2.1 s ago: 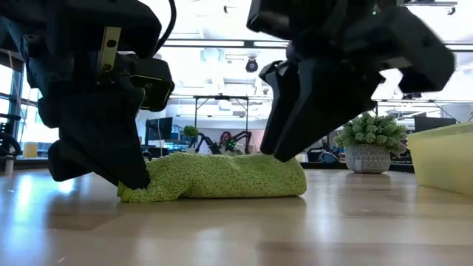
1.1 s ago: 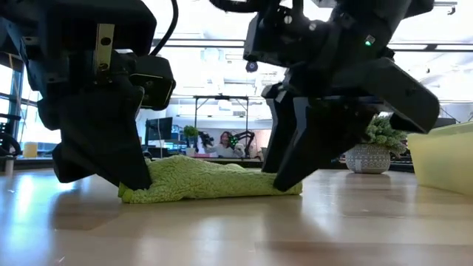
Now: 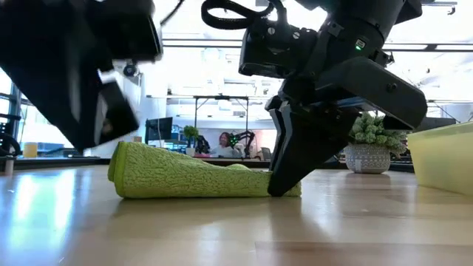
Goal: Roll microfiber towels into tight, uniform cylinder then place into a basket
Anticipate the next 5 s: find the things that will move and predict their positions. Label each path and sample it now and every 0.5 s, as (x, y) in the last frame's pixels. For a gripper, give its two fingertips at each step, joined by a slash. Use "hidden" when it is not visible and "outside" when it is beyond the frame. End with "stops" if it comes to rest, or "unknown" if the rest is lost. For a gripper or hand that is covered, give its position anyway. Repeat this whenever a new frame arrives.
green microfiber towel: (198, 176) (193, 176) (190, 177) (195, 180) (180, 180) (162, 181) (151, 180) (147, 179) (144, 178) stops
robot's left gripper: (81, 122)/(63, 98) (139, 78)/(115, 67) (153, 130)/(120, 128) (157, 175)/(143, 183) (126, 167)/(125, 163) (119, 131)/(119, 126) (89, 184)/(90, 182) (79, 193)/(80, 191) stops
robot's right gripper: (288, 223)/(287, 222) (285, 223)/(285, 223) (278, 224)/(278, 224) (277, 223)/(277, 223) (281, 181)/(281, 181) (252, 193)/(252, 193) (237, 180)/(235, 183) (259, 112)/(235, 111) (234, 185)/(220, 169) (228, 172)/(212, 156) (213, 172)/(203, 157)

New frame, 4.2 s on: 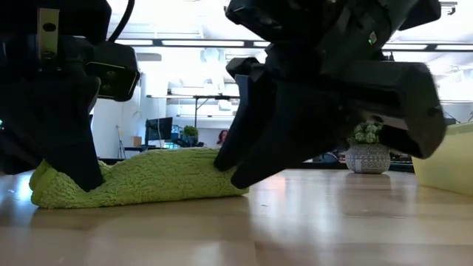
green microfiber towel: (142, 178) (143, 178) (139, 181) (134, 183) (132, 181) (136, 180) (141, 180) (149, 182) (155, 184) (145, 182) (113, 176)
robot's left gripper: (79, 193)/(79, 191) (79, 193)/(80, 191) (81, 192)/(82, 190) (82, 192)/(83, 189) (50, 139)/(37, 124) (19, 35)/outside (60, 59)/(1, 27) (115, 131)/(73, 132) (96, 169)/(71, 171) (45, 176)/(41, 175) (18, 159)/(17, 157)
robot's right gripper: (233, 183)/(219, 168) (221, 167)/(207, 151) (216, 197)/(206, 180) (228, 219)/(216, 201) (231, 220)/(230, 219) (238, 225)/(238, 225) (234, 185)/(234, 185) (233, 185)/(233, 185) (232, 185)/(232, 185) (219, 170)/(219, 172) (218, 161)/(211, 162)

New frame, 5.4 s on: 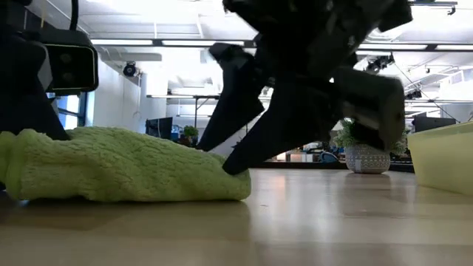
green microfiber towel: (115, 168) (108, 170) (102, 172) (96, 173) (108, 174) (121, 173) (121, 173) (123, 177) (118, 179) stops
robot's left gripper: (16, 165)/(15, 163) (15, 171)/(14, 169) (11, 167)/(10, 165) outside outside (63, 69)/(33, 43) (116, 126)/(75, 123) (78, 176)/(48, 182) (50, 191)/(39, 194) stops
robot's right gripper: (225, 170)/(203, 151) (241, 153)/(222, 127) (206, 192)/(199, 169) (210, 213)/(208, 210) (251, 204)/(251, 204) (235, 188)/(235, 189) (230, 186)/(230, 187) (211, 146)/(209, 160) (205, 91)/(184, 92) (185, 160)/(176, 148) (197, 133)/(187, 126)

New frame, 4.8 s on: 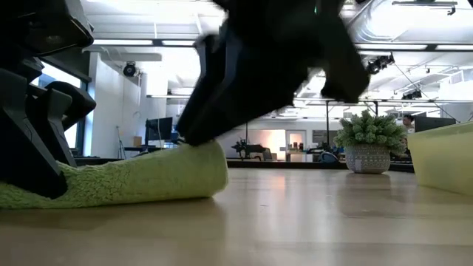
green microfiber towel: (116, 180) (114, 182) (109, 185) (106, 184) (102, 176) (126, 174) (126, 174) (129, 174) (131, 175) (130, 177) (131, 170)
robot's left gripper: (51, 191)/(41, 194) (51, 191)/(41, 193) (54, 188)/(45, 190) (53, 169)/(40, 169) outside (42, 110)/(28, 105) (100, 109)/(93, 109) (71, 143)/(50, 143) (104, 121)/(58, 133) (78, 165)/(50, 173) (51, 185)/(49, 185)
robot's right gripper: (188, 145)/(179, 135) (192, 163)/(187, 153) (205, 194)/(195, 184) (208, 223)/(201, 214) (214, 218)/(214, 218) (206, 186)/(206, 187) (208, 207)/(208, 208) (205, 206)/(206, 207) (205, 206)/(206, 207) (201, 203)/(204, 208) (192, 114)/(189, 123)

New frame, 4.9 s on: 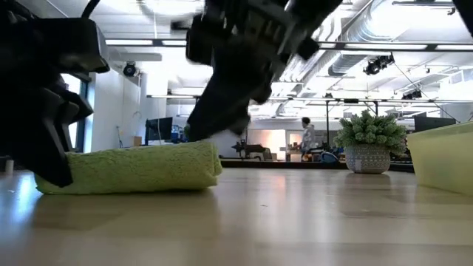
green microfiber towel: (130, 170) (135, 171) (133, 173) (132, 172) (130, 173) (128, 175) (128, 175) (120, 167) (123, 166) (128, 168) (133, 175)
robot's left gripper: (54, 182)/(52, 182) (53, 191)/(51, 191) (49, 193)/(47, 192) (46, 192)/(44, 191) (49, 191)/(47, 190) (52, 182)/(49, 180) (55, 170)/(51, 167) (49, 131)/(38, 128) (51, 59)/(34, 52) (125, 104)/(101, 104) (118, 168)/(91, 182)
robot's right gripper: (191, 127)/(190, 140) (196, 110)/(192, 105) (204, 166)/(200, 152) (196, 192)/(191, 163) (188, 170)/(186, 145) (198, 193)/(192, 174) (201, 193)/(199, 188) (198, 197)/(198, 197) (205, 192)/(205, 192) stops

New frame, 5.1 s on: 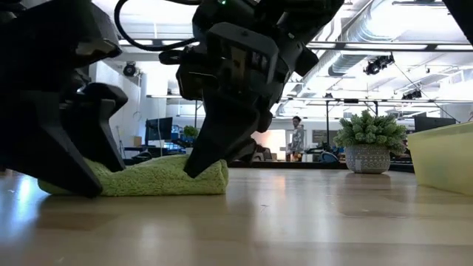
green microfiber towel: (135, 177) (138, 173) (133, 173) (129, 176) (129, 174) (205, 158) (341, 81) hidden hidden hidden hidden
robot's left gripper: (113, 177)/(87, 190) (106, 183)/(90, 189) (97, 184)/(78, 190) (96, 184)/(78, 190) (84, 163)/(62, 158) outside outside outside (39, 110)/(8, 84) (57, 120)/(36, 97) (48, 113)/(21, 87)
robot's right gripper: (201, 190)/(202, 192) (184, 88)/(175, 104) (131, 133)/(136, 124) (132, 203)/(137, 180) (154, 208)/(156, 203) (199, 189)/(199, 189) (323, 66)/(323, 66) outside outside outside outside

